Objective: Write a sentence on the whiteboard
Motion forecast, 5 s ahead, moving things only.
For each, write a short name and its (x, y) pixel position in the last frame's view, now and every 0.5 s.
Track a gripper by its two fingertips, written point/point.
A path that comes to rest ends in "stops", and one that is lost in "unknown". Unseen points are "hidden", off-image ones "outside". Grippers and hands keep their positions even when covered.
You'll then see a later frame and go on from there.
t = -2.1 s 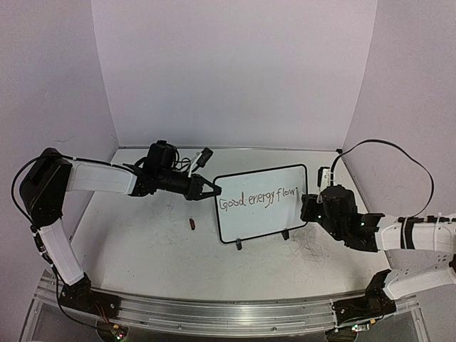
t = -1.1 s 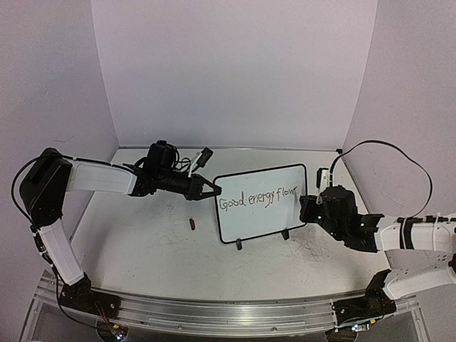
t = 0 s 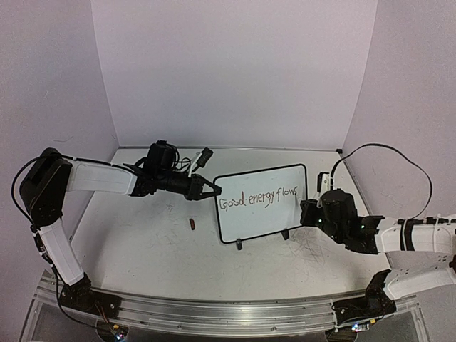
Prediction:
white marker pen: (299, 205) (300, 207) (304, 207) (304, 207) (311, 197) (321, 178) (312, 180) (308, 182) (306, 184) (302, 186) (298, 191)
left gripper: (221, 189)/(220, 193) (221, 189)/(220, 193) (221, 189)/(220, 193) (221, 189)/(220, 193) (214, 178)/(214, 182) (200, 162)/(198, 166) (197, 192)/(188, 196) (195, 214)/(184, 218) (197, 218)/(185, 222) (199, 222)/(185, 225) (190, 225)/(184, 226)
right gripper: (299, 205)/(303, 201) (301, 207)/(304, 203) (304, 207)/(307, 203) (305, 207)/(309, 203) (310, 198)/(314, 194) (318, 181)/(321, 177) (311, 184)/(315, 179) (308, 186)/(312, 182) (305, 188)/(309, 184) (302, 190)/(306, 185) (296, 194)/(300, 190)

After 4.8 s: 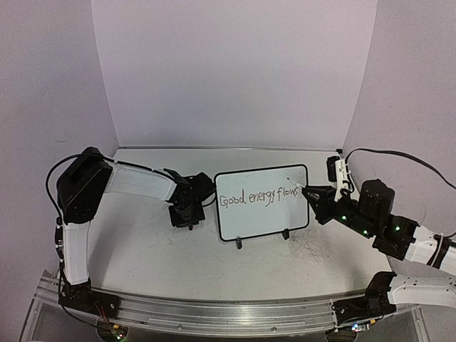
white marker pen: (302, 187) (289, 199) (228, 218) (194, 221) (187, 218) (186, 217) (185, 218) (184, 220) (185, 218) (184, 218) (180, 220)
red marker cap: (190, 224) (180, 229) (173, 217) (169, 210) (167, 207) stops
left gripper: (193, 224)/(187, 224) (183, 227)/(177, 229) (175, 214)/(171, 217) (170, 206)/(166, 210) (168, 203)/(165, 207) stops
right gripper: (301, 191)/(306, 187) (285, 201)/(289, 197) (225, 220)/(229, 215) (192, 223)/(196, 219) (184, 220)/(188, 216) (183, 219)/(187, 215) (182, 219)/(186, 216) (181, 221)/(185, 218) (182, 220)/(186, 216) (181, 220)/(185, 216) (175, 217)/(180, 213)

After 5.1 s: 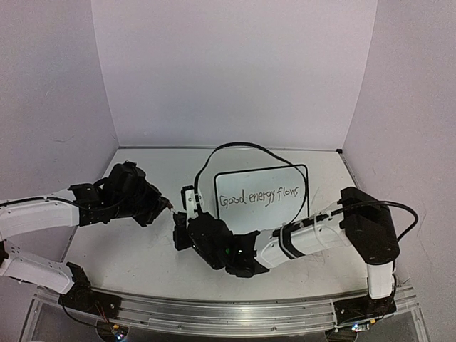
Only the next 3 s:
white marker pen: (179, 220) (170, 219) (178, 233) (186, 246) (190, 254) stops
red marker cap: (168, 204) (160, 202) (166, 219) (172, 236) (175, 245) stops
left gripper: (168, 200)/(165, 205) (160, 199)/(157, 203) (157, 179)/(153, 187) (154, 159)/(150, 171) (151, 139)/(147, 154) (148, 115)/(142, 135) (141, 87)/(133, 113)
right gripper: (174, 217)/(180, 213) (166, 217)/(172, 214) (173, 230)/(178, 227) (180, 244)/(184, 240) (189, 234)/(197, 242) (219, 187)/(231, 216) (302, 113)/(307, 151)

